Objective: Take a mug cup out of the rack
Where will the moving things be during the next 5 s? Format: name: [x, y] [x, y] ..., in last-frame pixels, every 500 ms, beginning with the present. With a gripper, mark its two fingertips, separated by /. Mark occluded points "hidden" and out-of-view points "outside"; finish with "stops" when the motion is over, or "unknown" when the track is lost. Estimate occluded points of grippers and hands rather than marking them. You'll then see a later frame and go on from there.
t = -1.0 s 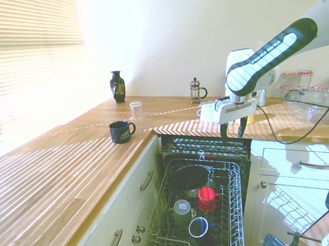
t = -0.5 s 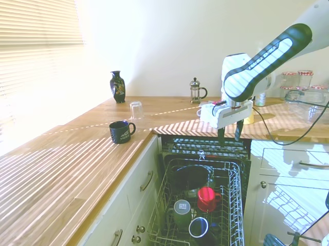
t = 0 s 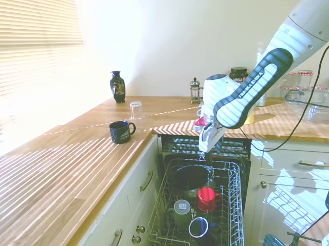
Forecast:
gripper: [218, 152]/[210, 163] [217, 163]/[212, 175] [217, 166]/[214, 179] [212, 171]/[213, 186] [211, 181]/[213, 196] [213, 182]/[215, 197] [217, 183]/[219, 197] [215, 185]/[218, 200] [215, 192]/[218, 206] [214, 191]/[215, 205] [213, 195]/[214, 205]

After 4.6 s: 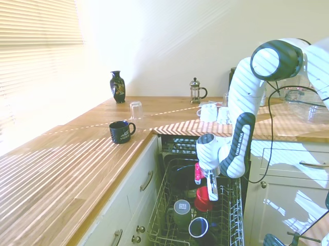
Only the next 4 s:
red mug: [204, 199] [204, 199] [204, 199] [203, 195] [199, 183] [192, 158] [193, 136] [198, 120] [205, 121]
gripper: [213, 191]/[215, 205] [213, 195]/[214, 204] [214, 197]/[214, 199] [212, 196]/[212, 196] [206, 182]/[206, 183] [202, 162]/[202, 162] [200, 128]/[200, 128] [206, 120]/[206, 120] [212, 124]/[211, 125]

